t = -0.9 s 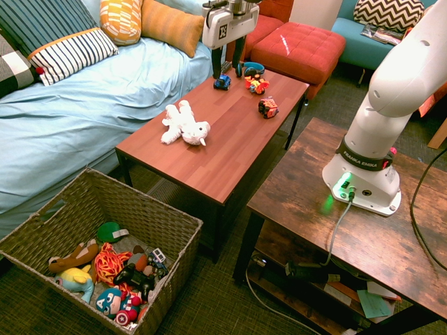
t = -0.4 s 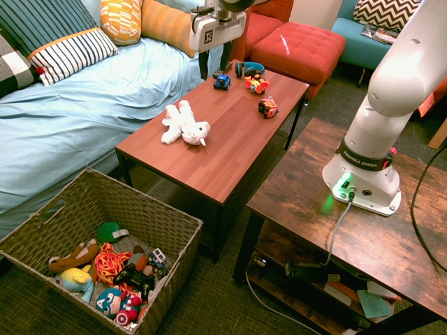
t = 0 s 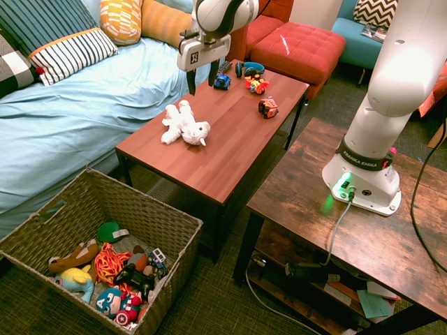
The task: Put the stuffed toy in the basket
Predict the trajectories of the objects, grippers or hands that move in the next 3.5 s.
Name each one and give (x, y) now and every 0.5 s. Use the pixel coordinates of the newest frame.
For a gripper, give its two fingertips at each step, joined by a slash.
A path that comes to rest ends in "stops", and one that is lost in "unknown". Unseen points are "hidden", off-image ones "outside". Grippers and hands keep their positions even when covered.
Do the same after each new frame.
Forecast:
white stuffed unicorn: (185, 125) (185, 125) (184, 126) (184, 125) (175, 122) (143, 132) (115, 179) (115, 202)
robot gripper: (193, 96)/(211, 87) (179, 118)/(197, 110) (174, 128)/(192, 120) (175, 130)/(191, 122) (172, 122)/(182, 117) (141, 130)/(149, 125) (113, 177)/(120, 171) (112, 201)/(119, 193)

